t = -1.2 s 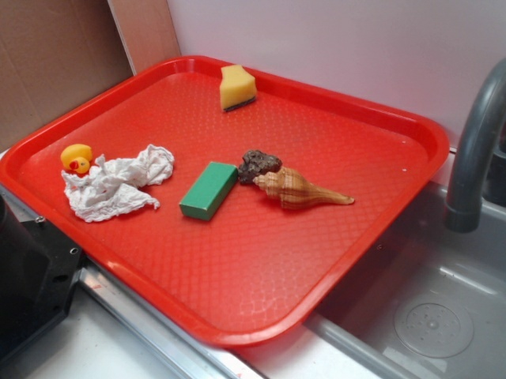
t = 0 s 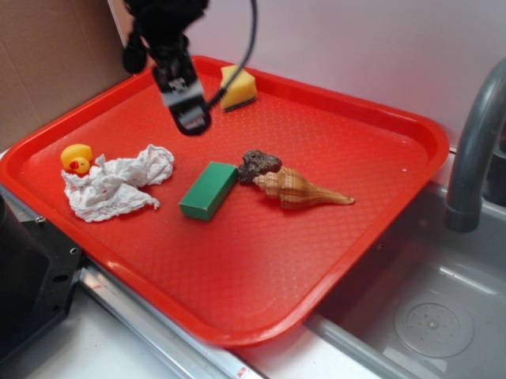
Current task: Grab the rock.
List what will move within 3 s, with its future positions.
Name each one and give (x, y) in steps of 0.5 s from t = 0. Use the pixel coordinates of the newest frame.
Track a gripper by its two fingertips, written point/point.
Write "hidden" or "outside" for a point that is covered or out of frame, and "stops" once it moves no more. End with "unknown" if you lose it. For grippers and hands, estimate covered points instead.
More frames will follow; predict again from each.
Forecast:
dark brown rock: (259, 167) (259, 167) (259, 167) (260, 165) (263, 163) (150, 80) hidden
green block: (209, 190) (209, 190) (209, 190) (208, 191) (208, 192) (191, 196) (191, 196)
robot's right gripper: (191, 78)/(207, 119) (235, 113)/(224, 154) (255, 147)/(243, 188) (269, 163)/(258, 204) (270, 160)/(263, 193) (158, 80)/(172, 112) outside/(101, 14)

